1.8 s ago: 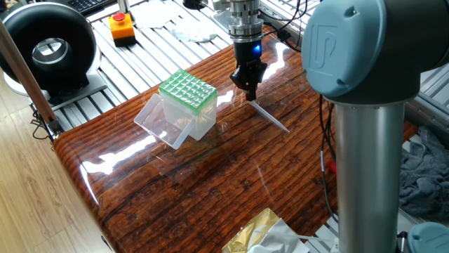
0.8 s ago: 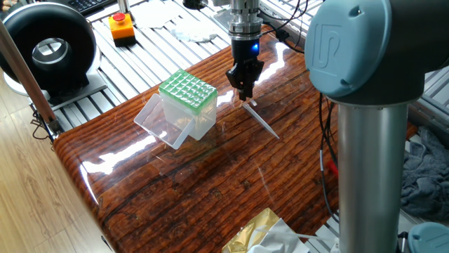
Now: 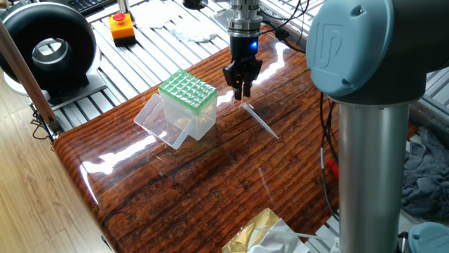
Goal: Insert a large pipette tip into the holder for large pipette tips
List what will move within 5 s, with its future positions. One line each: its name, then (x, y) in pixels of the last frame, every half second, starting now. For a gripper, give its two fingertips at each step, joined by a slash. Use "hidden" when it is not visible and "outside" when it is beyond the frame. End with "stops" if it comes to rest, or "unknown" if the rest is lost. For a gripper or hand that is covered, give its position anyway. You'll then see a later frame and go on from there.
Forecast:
gripper: (239, 99)/(248, 96) (242, 98)/(251, 94) (244, 96)/(254, 92) (247, 94)/(256, 91) (248, 94)/(257, 91) (248, 94)/(258, 90) (244, 97)/(254, 93) (239, 100)/(250, 96) (240, 102)/(249, 99) (242, 104)/(251, 101) (241, 106)/(250, 103)

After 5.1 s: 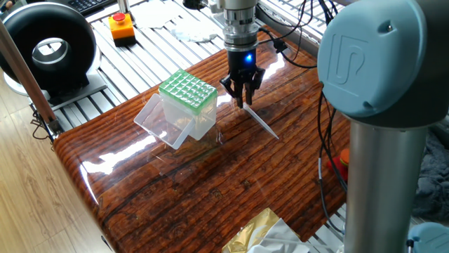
gripper: (241, 107)/(250, 104) (245, 107)/(255, 104) (247, 107)/(256, 103) (244, 107)/(254, 104) (243, 108)/(253, 105) (245, 108)/(254, 104) (245, 108)/(255, 105) (246, 109)/(255, 106) (246, 109)/(254, 106) (249, 109)/(252, 107) (250, 107)/(251, 107)

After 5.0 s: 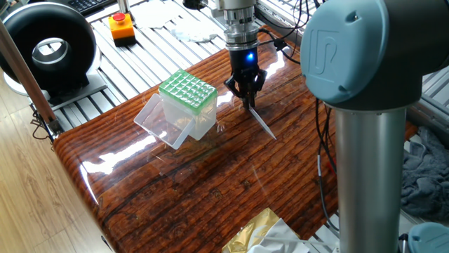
large translucent pipette tip: (261, 122) (260, 122) (259, 119) (258, 110) (257, 96) (256, 81) (256, 66) (261, 54) (266, 46) (258, 35) (246, 36)
gripper: (250, 107)/(251, 107) (249, 107)/(249, 107) (248, 104)/(248, 104) (247, 95)/(248, 95) (244, 77)/(245, 77) (245, 60)/(246, 60) (249, 45)/(249, 45) (253, 37)/(253, 36) (257, 30)/(258, 30) (250, 15)/(251, 15) (235, 16)/(236, 16)

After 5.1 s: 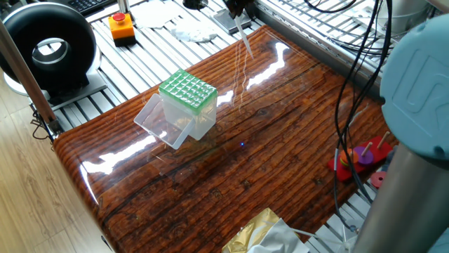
large translucent pipette tip: (243, 37) (246, 41) (245, 41) (243, 40) (243, 39) (239, 44) (234, 50) (234, 49) (237, 48) (243, 48) (242, 48)
gripper: (235, 17)/(235, 17) (236, 22)/(236, 22) (234, 24)/(235, 24) (233, 22)/(233, 22) (233, 19)/(233, 19) (228, 27)/(228, 27) (226, 29)/(227, 29) (223, 29)/(223, 29) (227, 29)/(228, 29) stops

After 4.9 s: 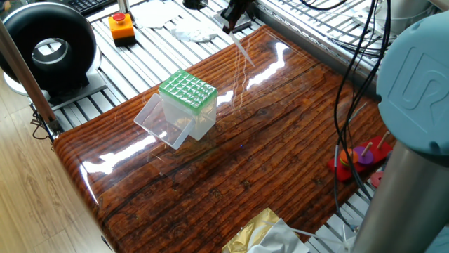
large translucent pipette tip: (241, 49) (241, 43) (238, 34) (224, 34) (210, 41) (206, 46) (203, 36) (193, 21) (207, 24) (235, 35) (221, 27)
gripper: (228, 31)/(229, 31) (232, 25)/(232, 25) (234, 13)/(234, 13) (213, 9)/(213, 9) (196, 18)/(197, 18) (191, 27)/(191, 27) (199, 15)/(200, 15) outside (191, 7)/(192, 7) (222, 17)/(222, 16) (211, 12)/(211, 11)

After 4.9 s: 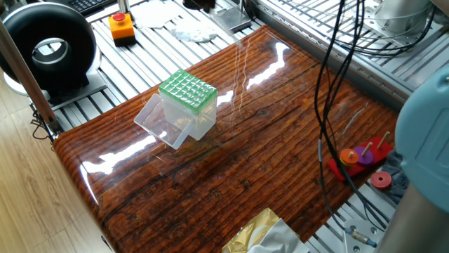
large translucent pipette tip: (229, 30) (189, 17) (181, 19) (173, 16) (170, 18) (173, 20) (172, 23) (177, 31) (181, 36) stops
gripper: (211, 12)/(212, 11) outside outside outside outside outside outside (175, 6)/(175, 6) (177, 8)/(178, 8) stops

